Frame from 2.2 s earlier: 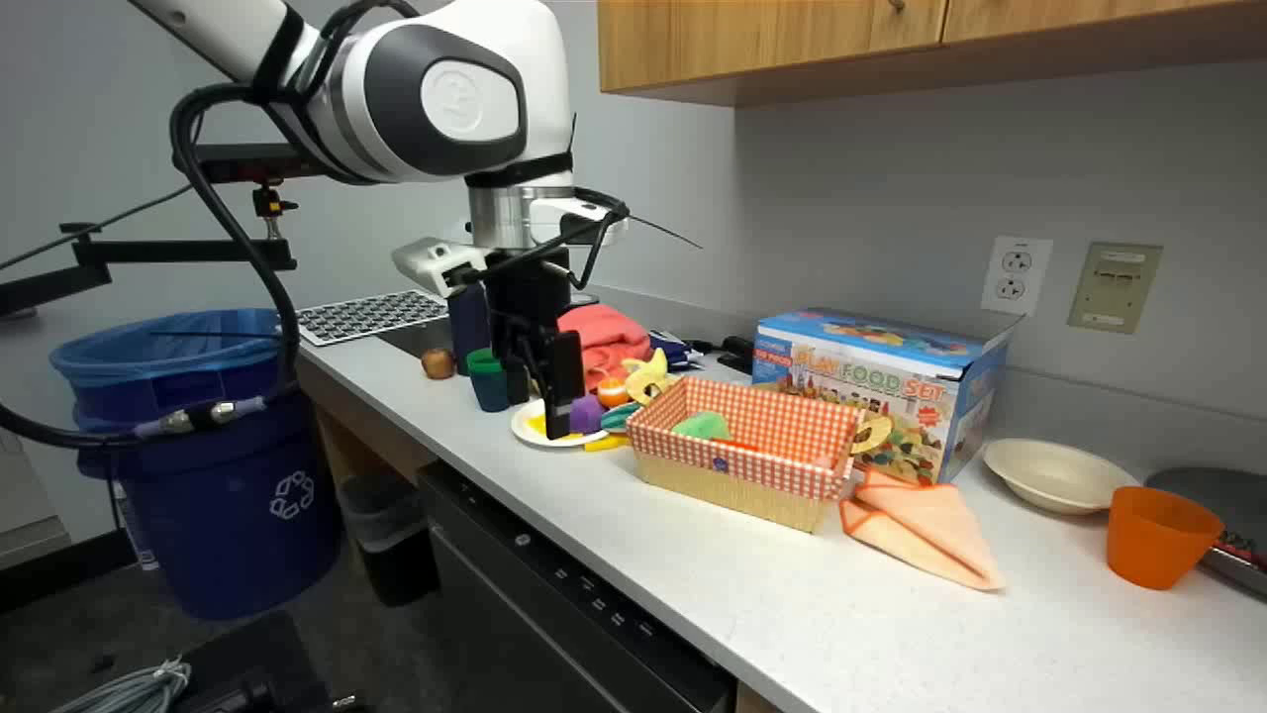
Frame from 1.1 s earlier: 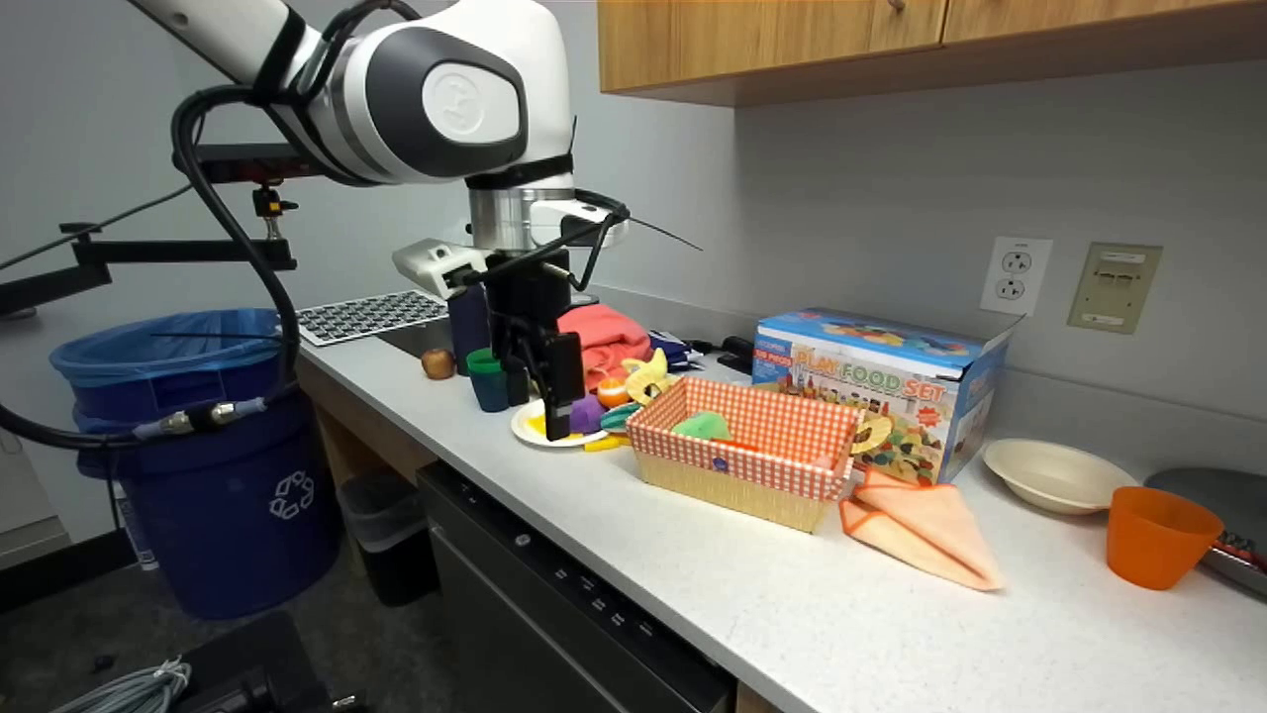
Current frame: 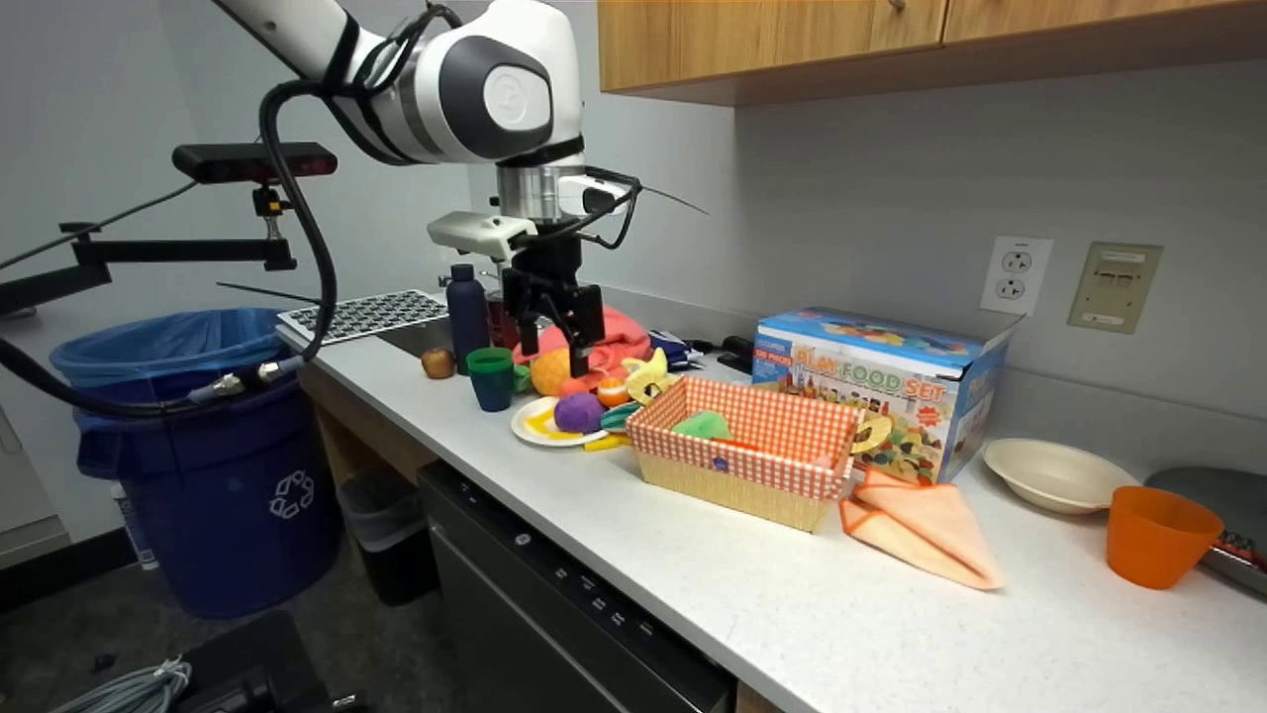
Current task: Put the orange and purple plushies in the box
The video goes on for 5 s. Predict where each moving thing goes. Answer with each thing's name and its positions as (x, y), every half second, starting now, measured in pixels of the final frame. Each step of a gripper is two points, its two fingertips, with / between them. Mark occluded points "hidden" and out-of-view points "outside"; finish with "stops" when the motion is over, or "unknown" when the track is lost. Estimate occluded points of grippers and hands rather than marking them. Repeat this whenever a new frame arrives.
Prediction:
orange plushie: (614, 394) (614, 394) (614, 394) (615, 395) (617, 396) (620, 372) (624, 332) (630, 296) (657, 315) (670, 335) (686, 377)
gripper: (578, 376)/(533, 356) (591, 367)/(541, 355) (624, 364)/(574, 358) (643, 385)/(594, 377) (639, 397)/(605, 391) (629, 394)/(618, 392) (616, 328)/(608, 327) (640, 295)/(632, 295) (668, 311)/(660, 311) (678, 333)/(672, 332) (678, 345)/(659, 341)

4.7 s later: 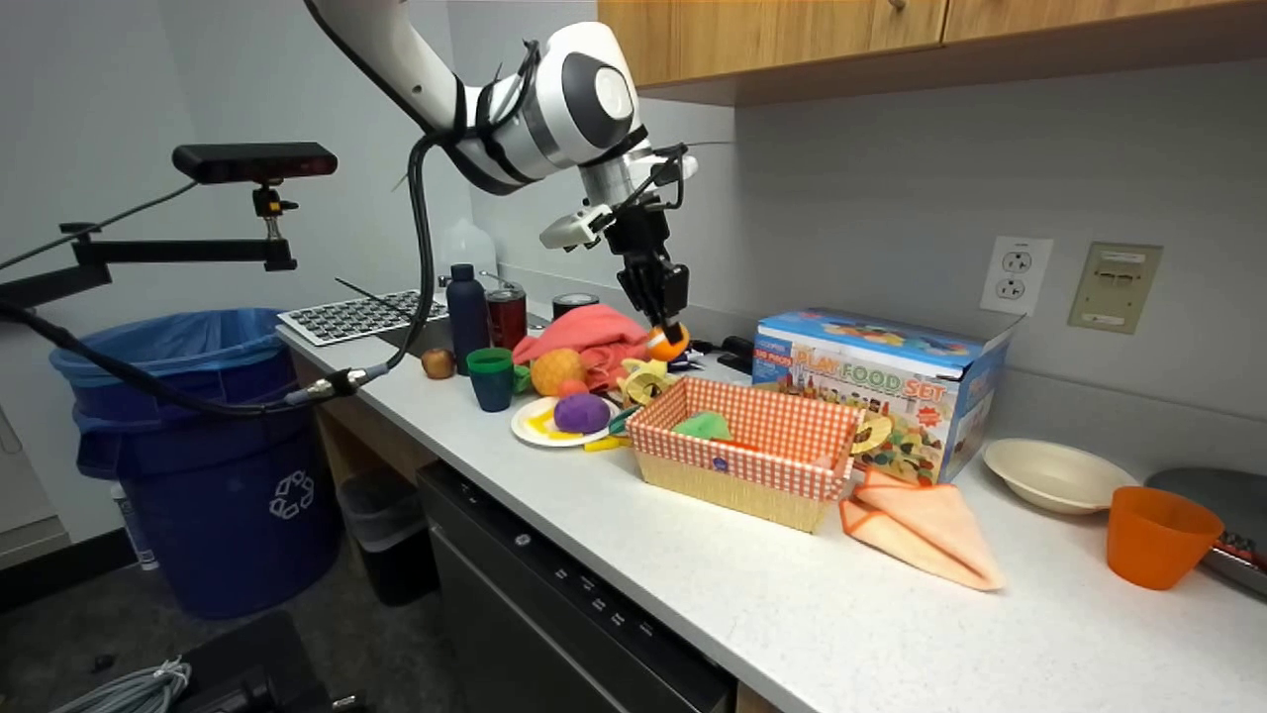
orange plushie: (669, 343) (701, 408) (711, 426) (722, 436) stops
gripper: (676, 341)/(668, 339) (682, 342)/(655, 337) (683, 337)/(649, 330) (647, 356)/(608, 347) (581, 370)/(535, 367) (587, 372)/(536, 369) (590, 374)/(539, 370) (607, 387)/(555, 384) (615, 388)/(563, 386) (597, 401)/(546, 397) (607, 412)/(558, 409)

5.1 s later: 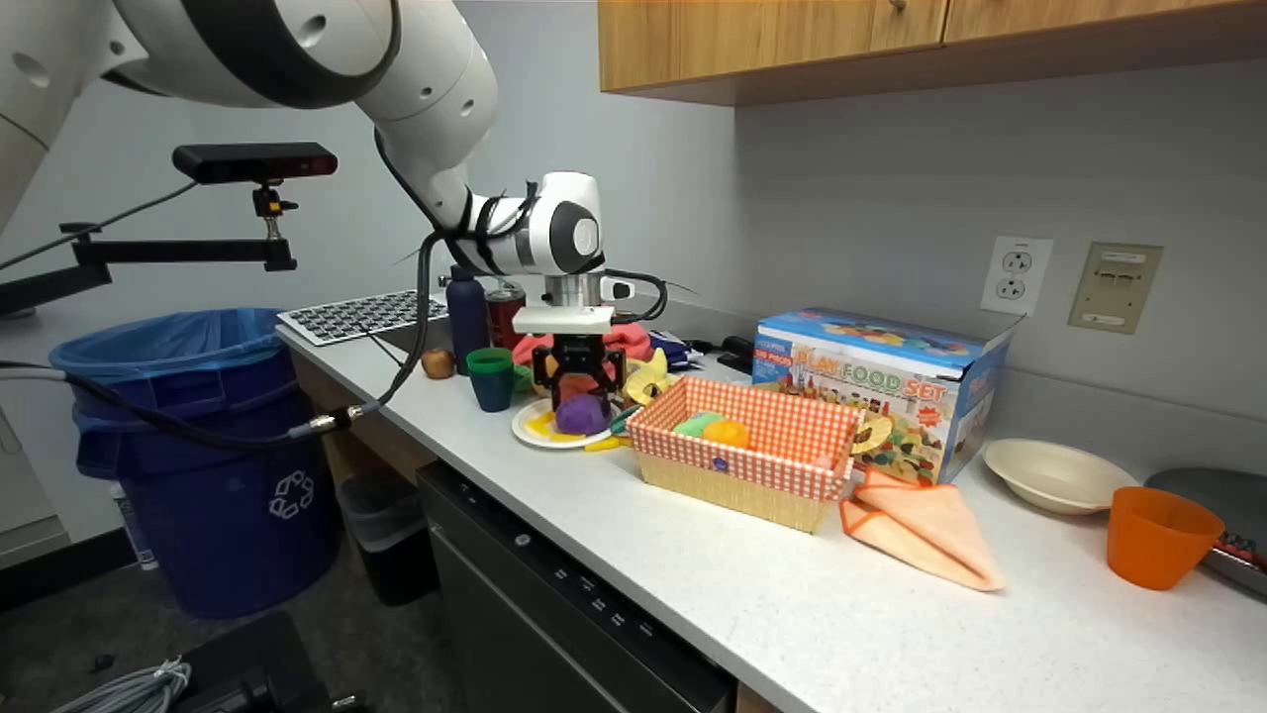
purple plushie: (580, 414) (584, 408) (590, 351) (611, 315) (634, 307) (658, 312) (698, 352) (741, 400) (778, 442) stops
small red toy fruit: (572, 394) (572, 399) (576, 410) (588, 416) stops
gripper: (606, 413)/(559, 410) (594, 407)/(574, 407) (594, 348)/(584, 349) (617, 303)/(607, 305) (620, 301)/(610, 304) (649, 306)/(639, 308) (722, 333)/(712, 334) (772, 372)/(760, 371) (790, 382)/(753, 377) (766, 332)/(727, 330) (724, 313)/(692, 311)

